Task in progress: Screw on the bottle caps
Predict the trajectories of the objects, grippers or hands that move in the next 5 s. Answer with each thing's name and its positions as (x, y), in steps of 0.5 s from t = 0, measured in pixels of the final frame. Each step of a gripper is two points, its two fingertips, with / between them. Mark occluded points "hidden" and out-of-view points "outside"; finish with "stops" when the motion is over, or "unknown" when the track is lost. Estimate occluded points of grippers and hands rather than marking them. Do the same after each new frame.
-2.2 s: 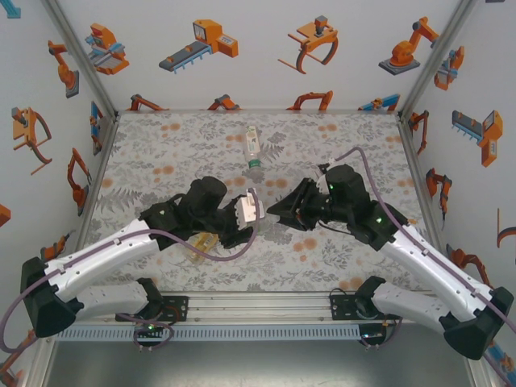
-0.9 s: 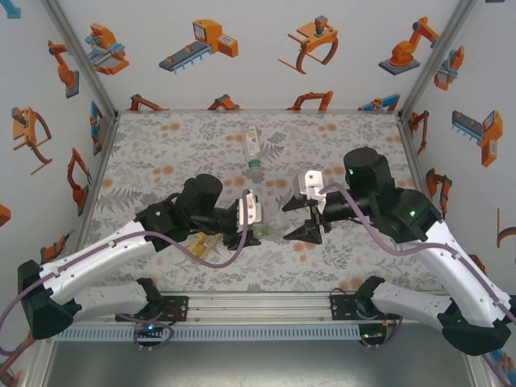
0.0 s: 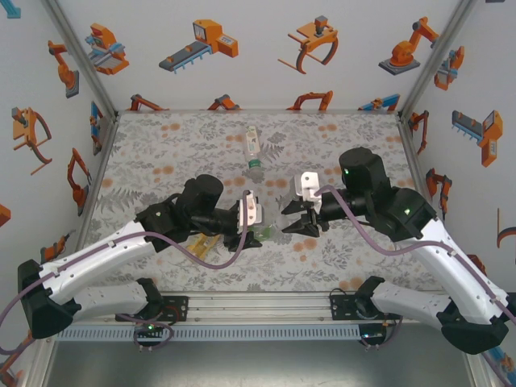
robot's right gripper: (277, 226)/(276, 209) (276, 222)/(276, 209) (278, 199)/(284, 199) (284, 200)/(290, 207) (279, 186)/(293, 185) (281, 221)/(283, 198) (276, 223)/(275, 204) (275, 225)/(274, 208) (274, 222)/(274, 209) (274, 204)/(280, 201) (283, 201)/(289, 209)

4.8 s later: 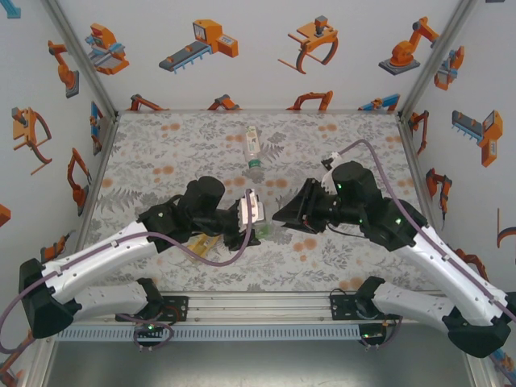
green translucent bottle: (265, 227) (267, 226) (267, 227) (268, 229) (268, 231) (268, 232) (268, 233) (265, 231) (264, 228) (266, 228) (278, 218)
translucent white cap: (278, 222) (280, 219) (280, 219) (282, 222) (281, 224) (281, 225) (281, 225) (279, 224) (278, 223) (280, 221) (290, 206)
robot's left gripper: (267, 221)/(268, 239) (269, 220)/(270, 238) (270, 222)/(271, 240) (272, 224)/(271, 242) (271, 226)/(270, 244) (271, 226)/(270, 245) (271, 227)/(270, 246) (269, 226)/(269, 244) (267, 224)/(268, 241) (269, 214)/(271, 242) (265, 210)/(269, 239)
robot's right gripper: (281, 201)/(288, 207) (282, 194)/(292, 203) (289, 204)/(298, 191) (281, 231)/(281, 209) (279, 228)/(279, 208) (277, 228)/(277, 211) (276, 225)/(276, 212) (275, 207)/(281, 203) (281, 202)/(288, 207) (281, 201)/(289, 208) (292, 187)/(301, 191)

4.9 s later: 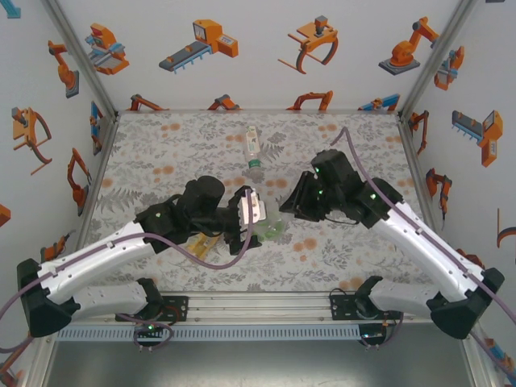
green translucent bottle: (272, 225) (298, 188) (306, 168) (313, 152) stops
translucent white cap: (286, 214) (307, 173) (313, 154) (317, 138) (316, 137) (315, 136) hidden (315, 136) stops
robot's left gripper: (267, 211)/(270, 240) (259, 207)/(267, 234) (245, 207)/(258, 229) (243, 209)/(258, 229) (242, 207)/(258, 227) (215, 187)/(238, 200) (192, 185)/(219, 193) (196, 196)/(223, 201) (203, 196)/(229, 201) (207, 200)/(233, 203) (207, 201)/(232, 202)
robot's right gripper: (287, 195)/(296, 199) (305, 157)/(315, 160) (312, 128)/(322, 128) (312, 125)/(321, 125) (310, 123)/(324, 123) (306, 121)/(321, 121) (262, 148)/(280, 147) (249, 153)/(268, 154) (240, 144)/(260, 143) (243, 144)/(257, 143) (250, 148)/(263, 146)

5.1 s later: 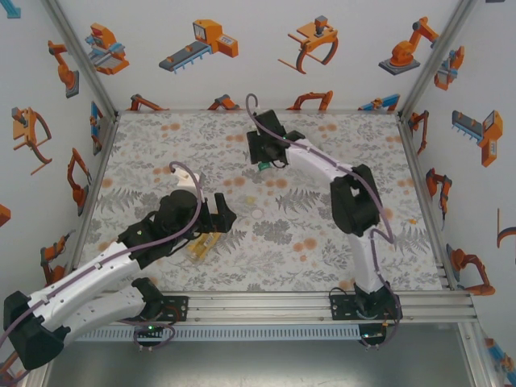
clear bottle with green label: (261, 153) (274, 184) (289, 219) (295, 237) (295, 235) (293, 235) (293, 236) (293, 236) (270, 224) (254, 214) (252, 209)
robot's left gripper: (207, 200)/(232, 202) (214, 191)/(237, 196) (233, 195)/(251, 208) (274, 214)/(290, 234) (287, 227)/(301, 247) (289, 235)/(300, 254) (290, 239)/(300, 255) (289, 238)/(296, 250) (263, 223)/(272, 234) (248, 212)/(258, 224) (247, 205)/(257, 218)
robot's right gripper: (252, 147)/(266, 145) (267, 170)/(280, 160) (291, 227)/(293, 208) (300, 248)/(293, 233) (292, 250)/(283, 240) (291, 252)/(281, 243) (292, 253)/(282, 244) (291, 252)/(282, 243) (290, 247)/(281, 232) (284, 215)/(302, 194) (260, 188)/(283, 190)

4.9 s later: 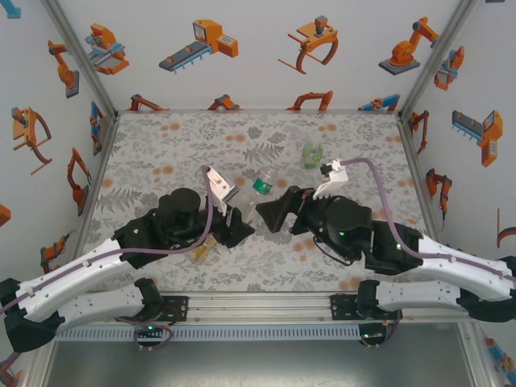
clear bottle with green label: (252, 209) (252, 210) (252, 210) (251, 210) (247, 210) (231, 212) (208, 215) (201, 215) (201, 215) (196, 217) (193, 219)
robot's left gripper: (245, 205)/(256, 218) (250, 204)/(260, 217) (253, 203)/(264, 217) (261, 203)/(271, 217) (252, 201)/(263, 214) (234, 202)/(246, 215) (209, 208)/(221, 219) (199, 209)/(212, 219) (200, 209)/(214, 218) (196, 209)/(210, 218) (189, 213)/(203, 221)
robot's right gripper: (268, 190)/(291, 189) (263, 180)/(280, 189) (260, 186)/(272, 191) (259, 188)/(272, 194) (271, 179)/(287, 186) (285, 172)/(303, 178) (273, 185)/(286, 186) (250, 191)/(267, 189) (247, 202)/(263, 199) (246, 204)/(260, 201) (248, 204)/(259, 201)

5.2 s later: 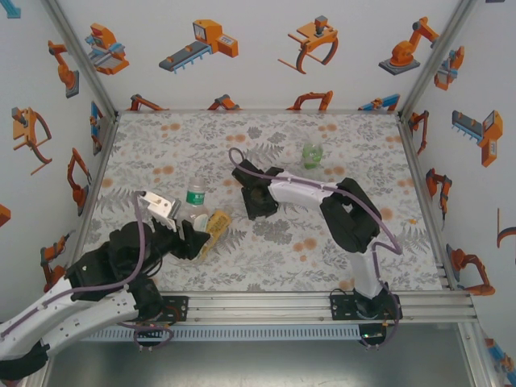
clear bottle with green label: (193, 219) (206, 218) (205, 218) (205, 219) (205, 220) (204, 220) stops
white bottle cap: (260, 217) (277, 240) stops
robot's left gripper: (192, 214)/(206, 221) (204, 213)/(219, 220) (204, 213)/(218, 220) (204, 215)/(218, 221) stops
robot's right gripper: (251, 207)/(261, 204) (267, 228)/(278, 225) (268, 230)/(283, 227) (265, 225)/(279, 222) (265, 226)/(280, 224) (266, 228)/(280, 225) (269, 230)/(277, 229) (267, 224)/(273, 225) (276, 219)/(289, 223) (267, 220)/(281, 219) (265, 228)/(278, 226)

